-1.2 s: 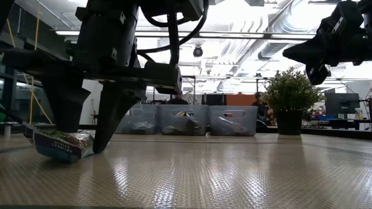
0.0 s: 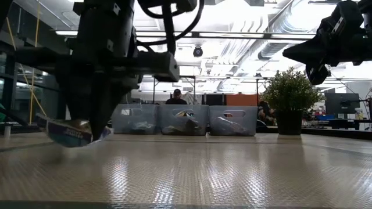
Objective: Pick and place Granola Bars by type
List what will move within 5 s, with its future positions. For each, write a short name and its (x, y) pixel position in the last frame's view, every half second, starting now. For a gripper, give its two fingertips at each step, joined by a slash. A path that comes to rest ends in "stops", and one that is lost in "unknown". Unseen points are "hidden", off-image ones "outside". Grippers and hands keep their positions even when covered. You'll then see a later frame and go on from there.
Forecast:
teal-wrapped granola bar: (73, 131) (120, 78) (162, 21) hidden hidden hidden hidden hidden (141, 41) (140, 80) (142, 104)
robot's left gripper: (86, 137)/(96, 138) (125, 101)/(133, 100) (176, 21)/(182, 15) outside outside outside outside outside (146, 43)/(148, 41) (142, 89)/(145, 88) (143, 105)/(146, 105)

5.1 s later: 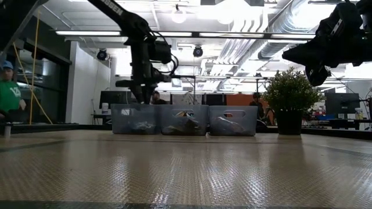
teal-wrapped granola bar: (142, 109) (142, 115) (142, 119) (140, 122) stops
robot's left gripper: (145, 107)/(148, 106) (146, 109)/(149, 109) (142, 110)/(153, 109) (152, 101)/(163, 100) (161, 46)/(168, 36) (121, 2)/outside (88, 3)/outside (84, 15)/outside (90, 39)/(76, 20) (92, 50)/(79, 36) (84, 76)/(71, 65)

